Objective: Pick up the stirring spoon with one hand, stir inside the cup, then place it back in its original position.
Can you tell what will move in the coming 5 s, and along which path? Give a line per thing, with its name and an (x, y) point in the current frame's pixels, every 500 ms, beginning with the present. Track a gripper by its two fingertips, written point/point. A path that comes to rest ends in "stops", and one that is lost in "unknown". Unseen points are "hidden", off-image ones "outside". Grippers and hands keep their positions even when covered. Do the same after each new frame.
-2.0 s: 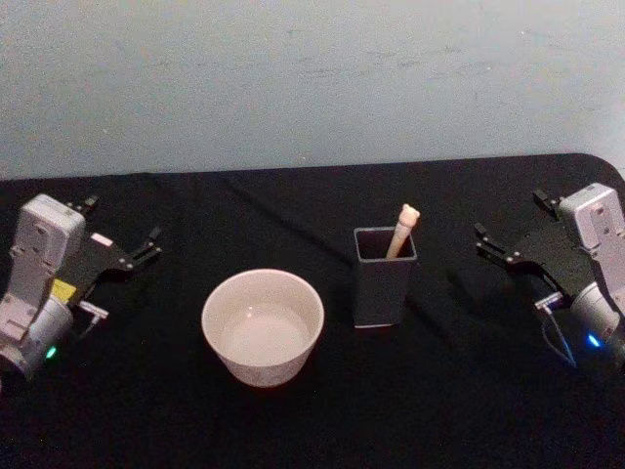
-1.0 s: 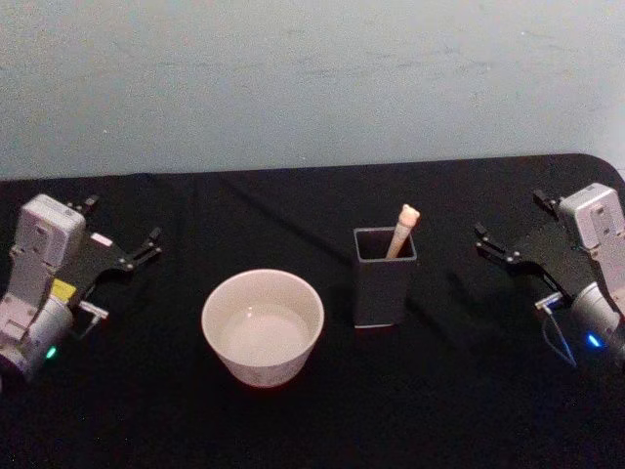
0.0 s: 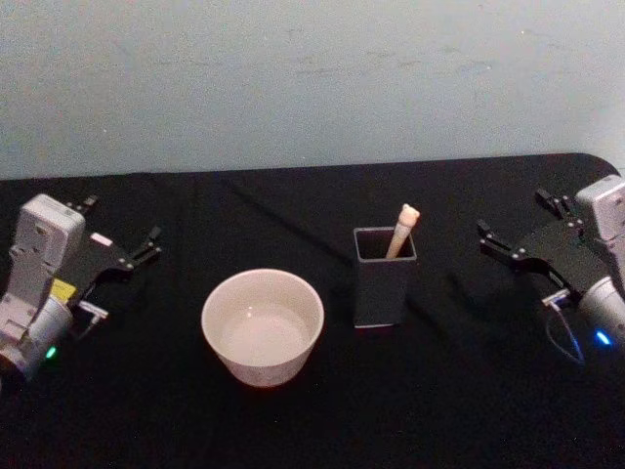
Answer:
robot's right gripper: (486, 224)/(542, 194) (474, 251)/(523, 218) (433, 268)/(478, 230) (403, 249)/(448, 215) (389, 227)/(434, 200) (385, 225)/(428, 202) (386, 229)/(429, 207) (386, 229)/(429, 206) (387, 228)/(427, 207) (396, 223)/(418, 211) (404, 220)/(413, 215)

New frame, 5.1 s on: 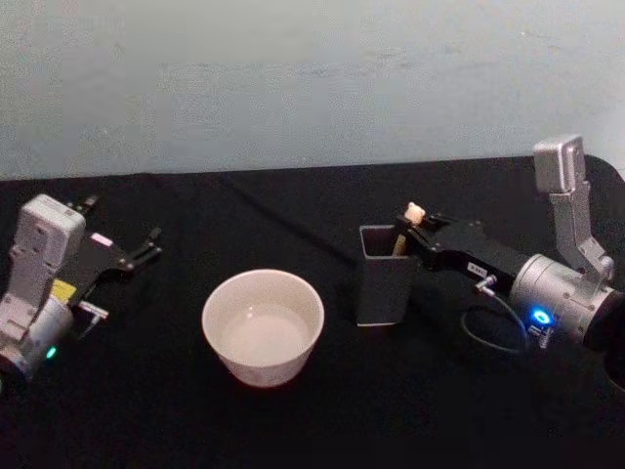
metal spoon with cream handle: (398, 252) (398, 252) (402, 230) (406, 208) (410, 187) (370, 219) (329, 251) (289, 283) (266, 283) (254, 279) (285, 273)
robot's right gripper: (404, 220)/(413, 215) (404, 220)/(413, 215) (403, 214)/(412, 209) (414, 181)/(424, 177) (433, 138)/(442, 134) (398, 131)/(407, 127) (335, 186)/(344, 180) (293, 237)/(300, 229) (250, 259)/(259, 249) (249, 235)/(258, 227) (282, 230)/(291, 222)

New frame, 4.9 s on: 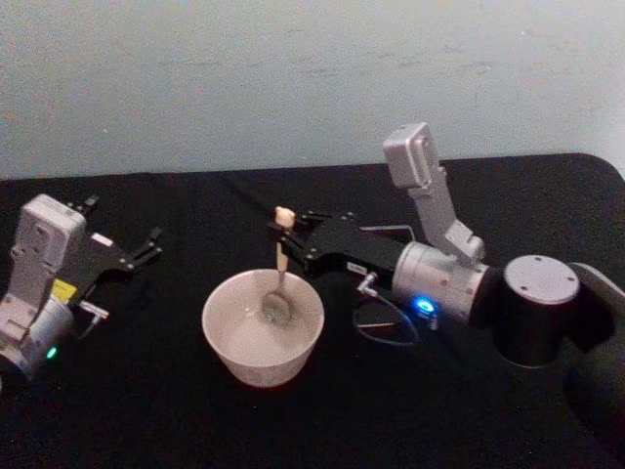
metal spoon with cream handle: (280, 268) (302, 294) (262, 316) (239, 294) (275, 268) (263, 278) (251, 288) (257, 288) (290, 274) (265, 311) (249, 293)
robot's right gripper: (275, 226)/(284, 217) (301, 255)/(308, 245) (259, 279)/(267, 269) (230, 254)/(239, 245) (267, 226)/(276, 219) (286, 261)/(295, 252) (250, 276)/(258, 265) (241, 235)/(251, 226) (281, 232)/(290, 223) (262, 285)/(270, 274) (230, 254)/(238, 244)

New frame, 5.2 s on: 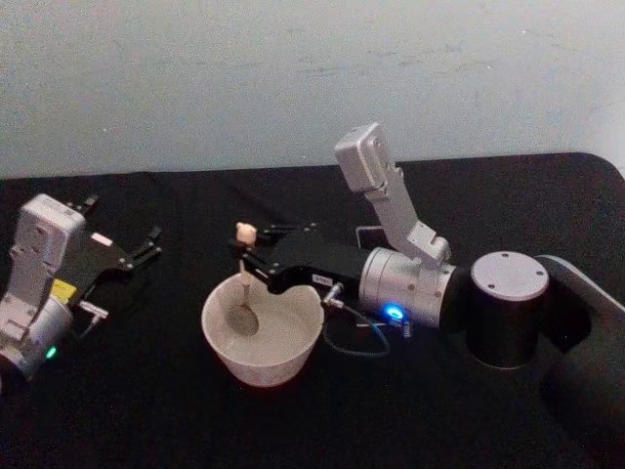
metal spoon with cream handle: (244, 280) (276, 278) (281, 268) (287, 238) (343, 167) (397, 163) (412, 184) (403, 211) (396, 235) (394, 247) (394, 251)
robot's right gripper: (238, 243)/(247, 234) (272, 240)/(281, 231) (273, 234)/(282, 226) (292, 196)/(302, 189) (363, 118)/(372, 116) (429, 113)/(438, 110) (435, 138)/(444, 134) (415, 167)/(424, 163) (404, 200)/(413, 196) (402, 211)/(411, 207) (401, 216)/(410, 212)

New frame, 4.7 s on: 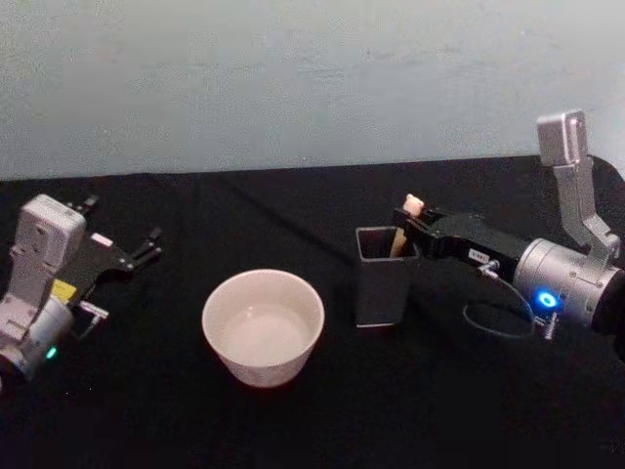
robot's right gripper: (402, 214)/(411, 210) (401, 216)/(411, 212) (398, 216)/(412, 210) (387, 219)/(420, 206) (383, 221)/(425, 202) (427, 138)/(485, 124) (448, 214)/(505, 198) (441, 243)/(497, 225) stops

